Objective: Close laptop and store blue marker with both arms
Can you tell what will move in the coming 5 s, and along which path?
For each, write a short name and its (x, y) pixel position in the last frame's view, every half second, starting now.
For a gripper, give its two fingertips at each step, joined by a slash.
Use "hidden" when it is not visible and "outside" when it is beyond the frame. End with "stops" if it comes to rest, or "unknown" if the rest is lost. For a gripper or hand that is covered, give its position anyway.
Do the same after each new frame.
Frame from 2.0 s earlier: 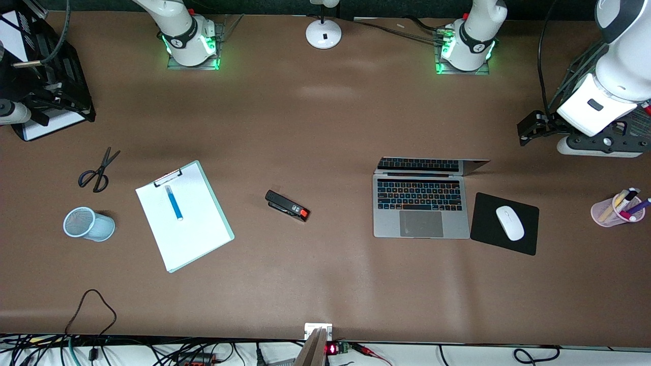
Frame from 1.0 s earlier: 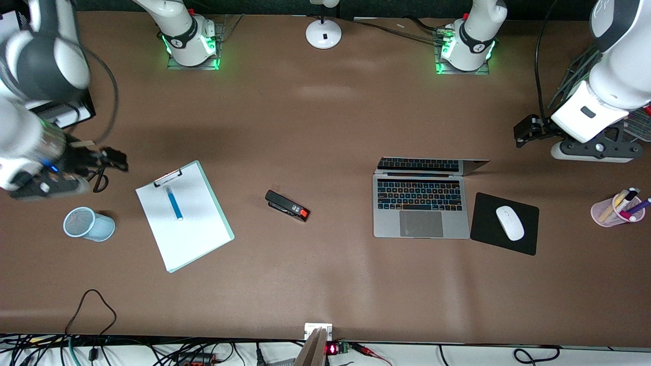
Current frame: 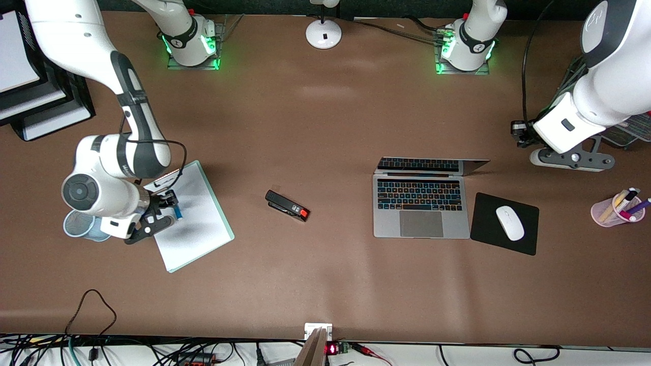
blue marker: (174, 202) hidden hidden hidden (166, 204) (105, 197) (50, 206) (40, 214) (48, 222) (58, 224) (76, 223)
robot's left gripper: (517, 144)/(523, 144) (485, 126)/(486, 126) (461, 119)/(462, 119) (436, 118)/(436, 118) (430, 143)/(431, 143) (436, 167)/(436, 167) (440, 191)/(440, 191) (432, 212)/(432, 212) (424, 227)/(424, 227) (422, 234)/(423, 234) (429, 236)/(429, 236)
robot's right gripper: (158, 212)/(173, 205) (168, 217)/(180, 210) (171, 220)/(180, 214) (173, 220)/(180, 216) (168, 223)/(173, 220) (115, 221)/(120, 217) (62, 212)/(67, 207) (50, 218)/(54, 212) (59, 228)/(63, 222) (68, 230)/(72, 225) (79, 227)/(82, 221)

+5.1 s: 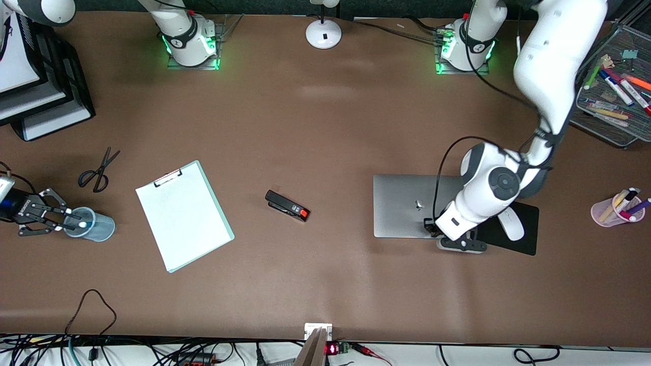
robot's left gripper: (432, 235)/(432, 235) (464, 197)/(470, 198) (488, 167)/(521, 173) (489, 161)/(528, 169) (515, 162)/(554, 163) (512, 151)/(551, 153) (516, 145)/(555, 147) (519, 146)/(558, 148) stops
robot's right gripper: (77, 228)/(82, 219) (64, 231)/(79, 204) (72, 226)/(91, 205) (67, 206)/(92, 192) (65, 174)/(97, 170) (60, 157)/(98, 155) (49, 136)/(89, 135) (51, 128)/(91, 128) stops

